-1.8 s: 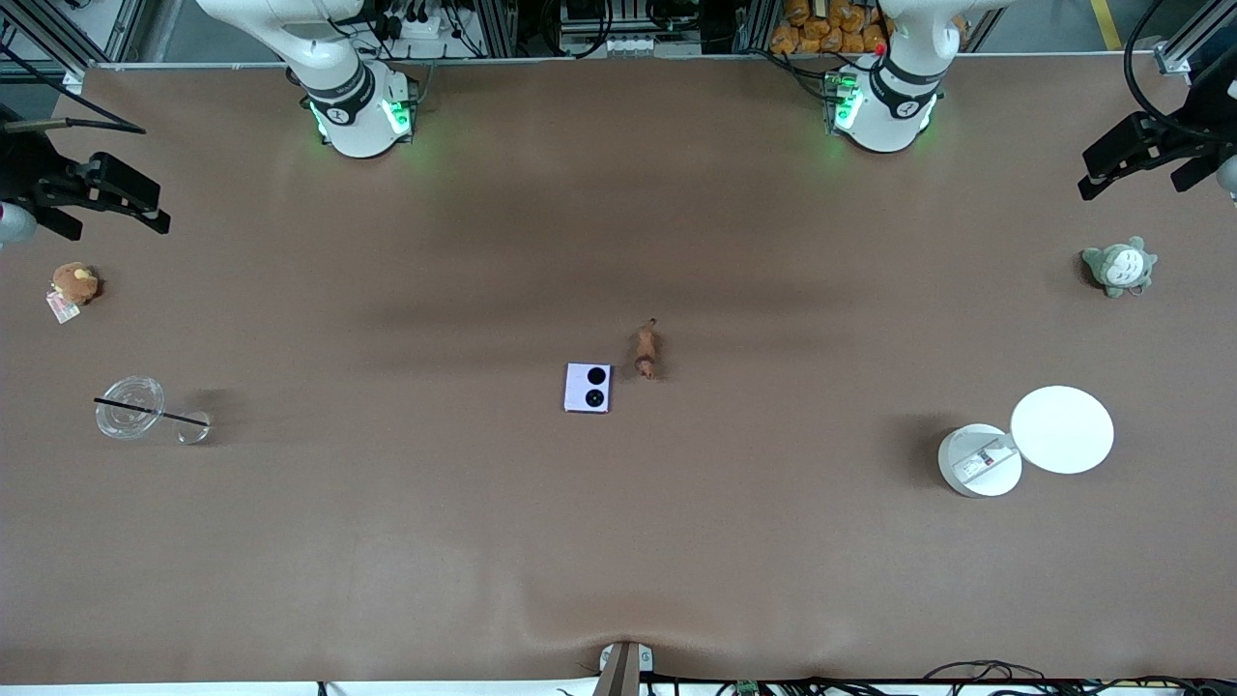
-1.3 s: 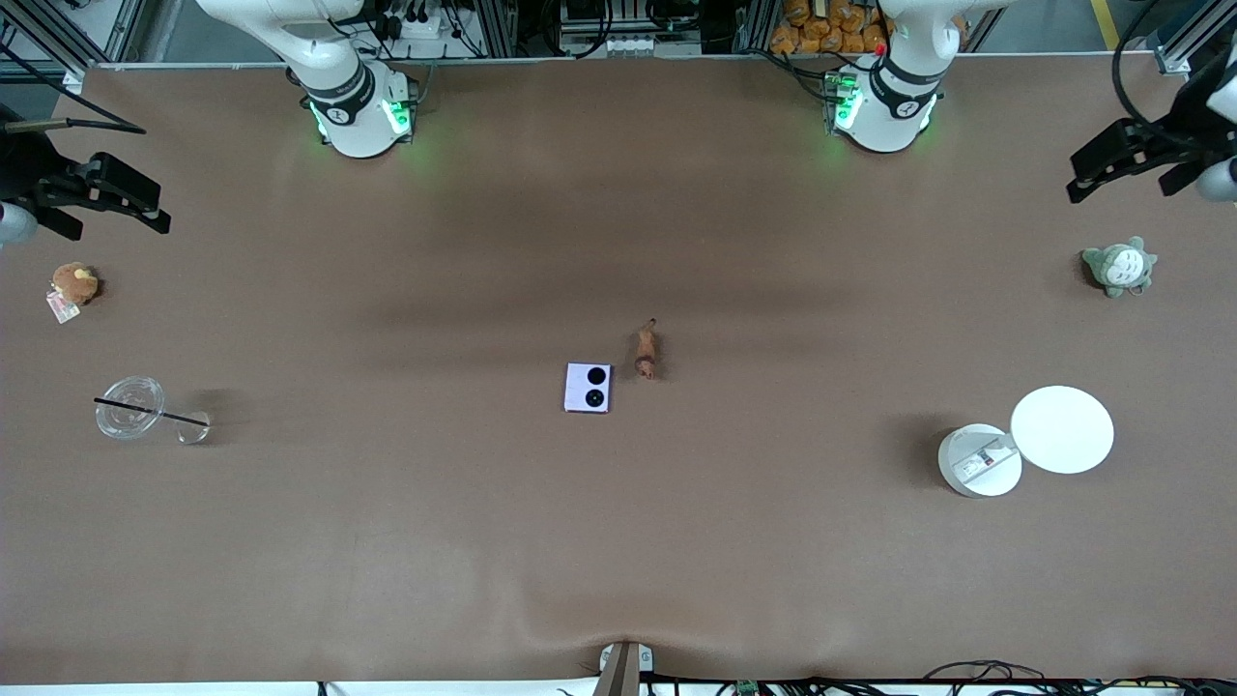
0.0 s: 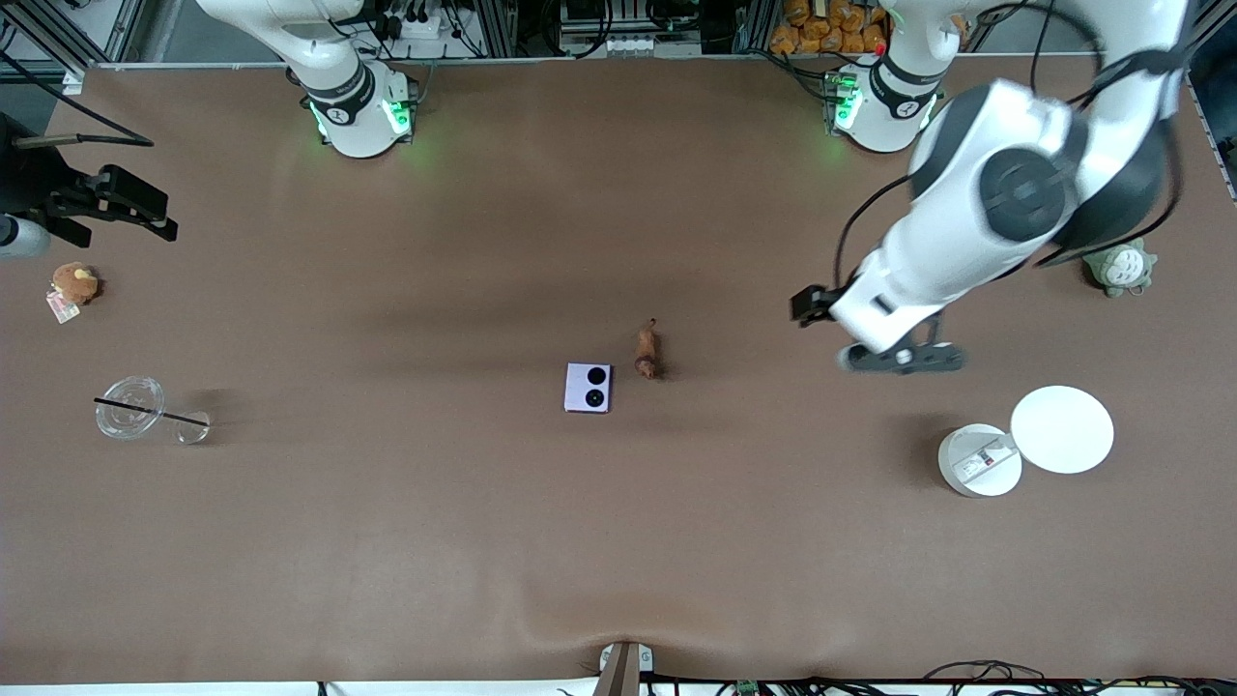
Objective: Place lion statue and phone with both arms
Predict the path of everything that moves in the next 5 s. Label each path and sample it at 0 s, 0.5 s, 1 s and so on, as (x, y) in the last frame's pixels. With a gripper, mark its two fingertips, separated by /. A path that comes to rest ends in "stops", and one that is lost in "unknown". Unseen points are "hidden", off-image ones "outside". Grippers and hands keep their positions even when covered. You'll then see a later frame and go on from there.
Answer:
robot's left gripper: (803, 324)/(869, 324) (716, 332)/(776, 326) (653, 359)/(710, 353) (624, 369)/(678, 365) (625, 372)/(672, 366) (624, 369)/(661, 360) (632, 368)/(652, 363) (679, 391)/(700, 389) (824, 404)/(847, 407) (893, 418)/(916, 421) (898, 432)/(920, 435)
robot's right gripper: (92, 239)/(172, 233) (93, 240)/(172, 234) (103, 248)/(181, 242) (107, 245)/(184, 239) (110, 245)/(187, 238) (115, 244)/(192, 237) (138, 245)/(214, 235) (202, 267)/(272, 252) (335, 335)/(397, 317) (449, 371)/(504, 353) (525, 389)/(575, 379)

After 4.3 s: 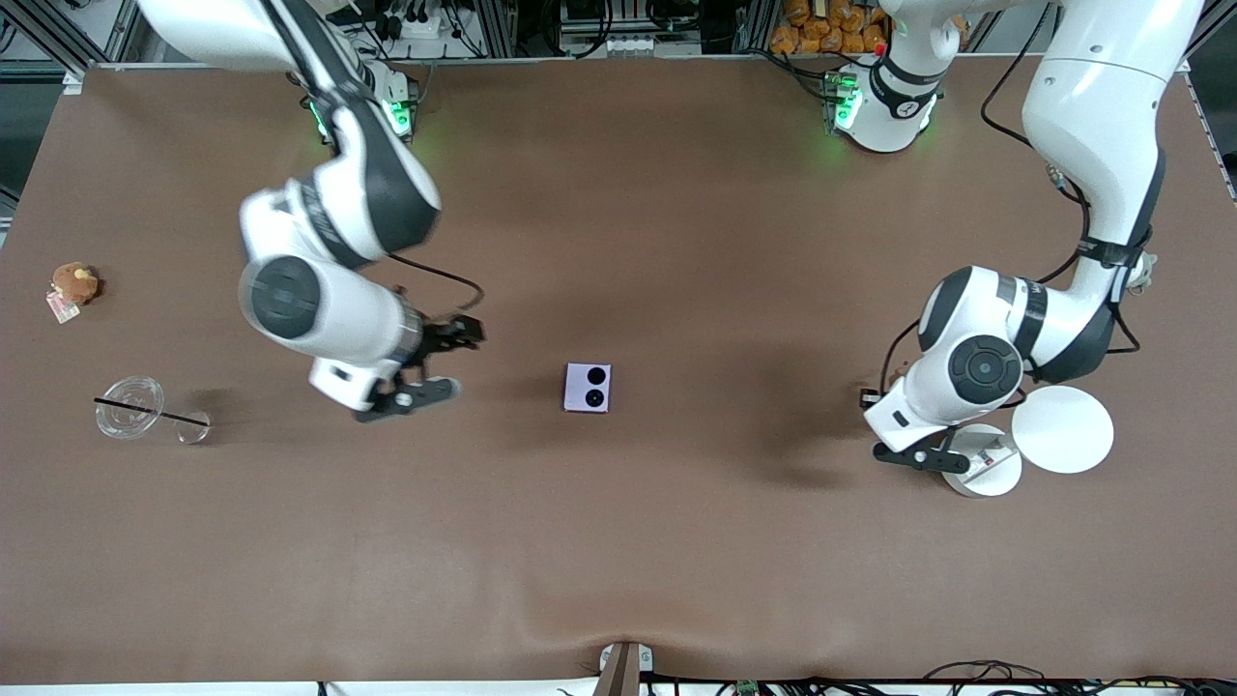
lavender flip phone: (588, 387) (588, 387) (588, 387) (588, 387) (588, 387) (588, 387) (522, 416) (390, 430) (330, 429) (283, 426) (275, 421)
robot's left gripper: (883, 414)/(905, 417) (899, 427)/(921, 430) (897, 444)/(919, 446) (891, 448)/(921, 451) (885, 435)/(944, 442) (915, 392)/(985, 399) (960, 352)/(1041, 353) (1015, 287)/(1102, 280) (1053, 245)/(1140, 234) (1056, 238)/(1143, 225) (1068, 213)/(1153, 196)
robot's right gripper: (417, 360)/(474, 342) (505, 391)/(556, 377) (556, 384)/(606, 376) (563, 387)/(612, 382) (566, 387)/(611, 383) (563, 392)/(605, 387) (506, 410)/(550, 411) (367, 425)/(414, 428) (283, 422)/(327, 427) (247, 421)/(289, 423) (258, 417)/(298, 417)

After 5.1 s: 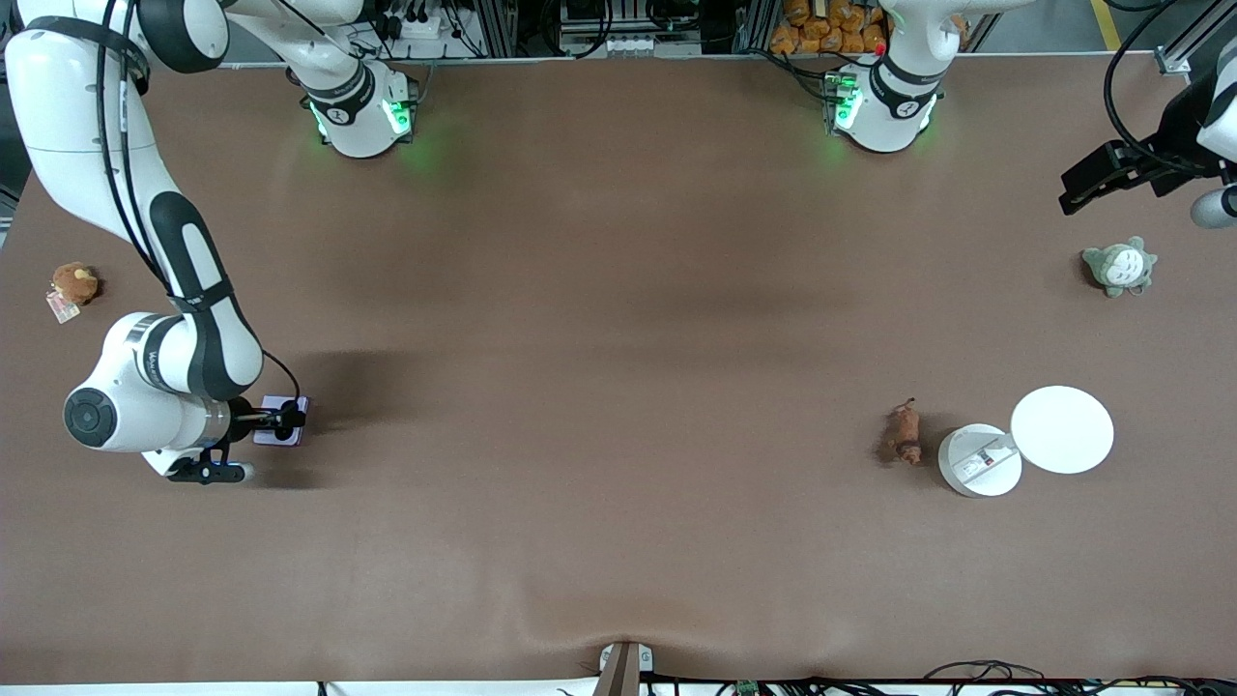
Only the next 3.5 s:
robot's left gripper: (1068, 210)/(1152, 192) (1062, 188)/(1143, 171) (1053, 188)/(1136, 179) (1053, 178)/(1138, 177) (1054, 176)/(1139, 174) (1063, 175)/(1148, 172) (1070, 177)/(1157, 174) (1074, 172)/(1163, 170)
robot's right gripper: (258, 416)/(298, 416) (246, 417)/(293, 416) (211, 421)/(264, 415) (189, 405)/(252, 390) (92, 335)/(171, 326) (54, 242)/(135, 235) (73, 207)/(155, 198) (86, 208)/(168, 197)

